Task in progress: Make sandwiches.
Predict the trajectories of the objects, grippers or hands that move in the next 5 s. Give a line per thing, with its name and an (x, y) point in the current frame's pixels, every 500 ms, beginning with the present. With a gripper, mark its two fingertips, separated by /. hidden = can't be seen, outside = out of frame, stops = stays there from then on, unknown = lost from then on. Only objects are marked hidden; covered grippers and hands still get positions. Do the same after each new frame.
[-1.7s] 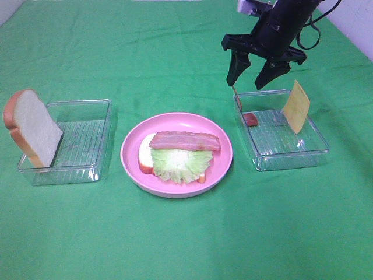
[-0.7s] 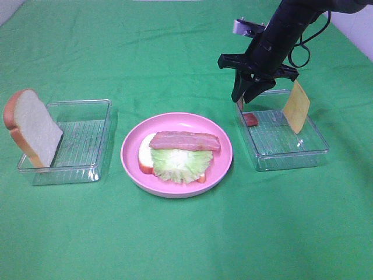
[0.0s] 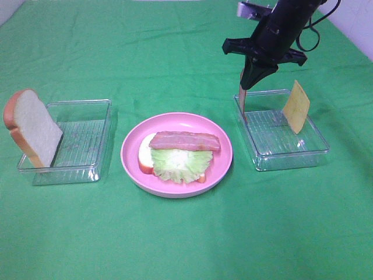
bacon strip: (242, 95) (226, 106) (210, 117) (171, 126) (140, 130) (139, 131) (152, 136) (174, 138) (181, 139) (192, 144) (192, 145)
right gripper: (242, 89)/(246, 89) (228, 98)/(232, 99) (213, 107)/(217, 110) (171, 115)/(175, 118) (138, 117)/(140, 121) (138, 119)/(141, 123) (160, 129)/(163, 132) (188, 134)/(193, 137) (183, 137)/(204, 137) (184, 128)/(215, 128) (217, 93)/(250, 89)

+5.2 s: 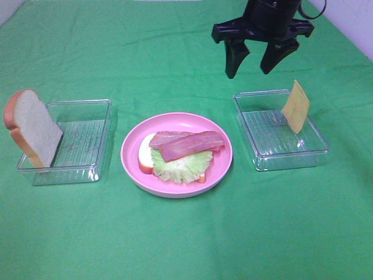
yellow cheese slice: (296, 107) (296, 107) (296, 107) (296, 107) (296, 108) (296, 107) (297, 103) (288, 79) (262, 52) (184, 70) (166, 104)
right gripper: (230, 78)/(265, 73) (294, 66)/(332, 64) (294, 69)/(330, 68) (284, 94)/(317, 92) (287, 102)/(313, 99) (296, 103)/(307, 100) (299, 100)/(304, 97) (291, 75)/(296, 72) (264, 47)/(269, 45) (186, 65)/(191, 63) (167, 99)/(173, 99)

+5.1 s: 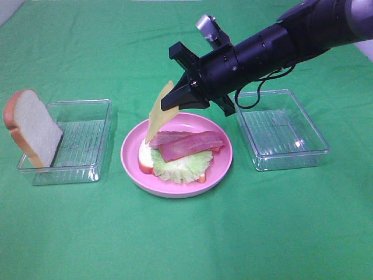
yellow cheese slice: (161, 113) (159, 125) (159, 125) (164, 138) (170, 148) (173, 149) stops
right gripper: (162, 108)/(168, 108) (160, 121)/(166, 122) (160, 121)/(166, 122) (166, 133)/(172, 133) (172, 139)/(183, 142) (204, 130)/(230, 142) (283, 122)/(304, 127) (358, 114)/(372, 114) outside outside outside

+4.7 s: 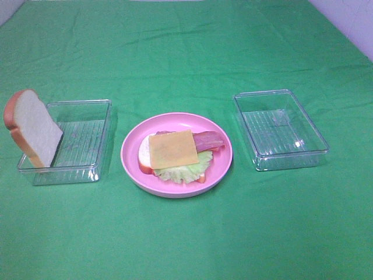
white bread slice: (33, 129) (33, 129) (33, 129) (33, 129) (33, 129) (33, 129) (34, 129) (67, 91) (104, 66) (138, 92) (173, 118)
left gripper: outside outside (13, 68)/(0, 70) (27, 76)/(0, 79) (40, 91)/(0, 94) (47, 112)/(3, 115) (35, 118)/(11, 116) (62, 81)/(43, 82) (95, 55)/(78, 61) (130, 82)/(114, 87) (165, 108)/(150, 113)

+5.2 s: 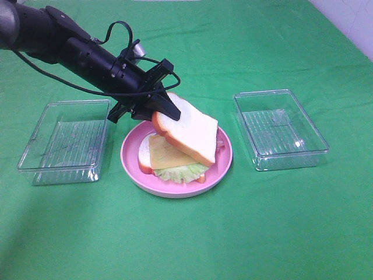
white bread slice: (186, 129) (180, 134) (176, 139) stops
left gripper: (178, 118)/(164, 124) (175, 123)/(154, 131) (166, 118)/(131, 129) (120, 97)/(88, 104) (35, 65)/(25, 69) outside outside outside outside outside outside

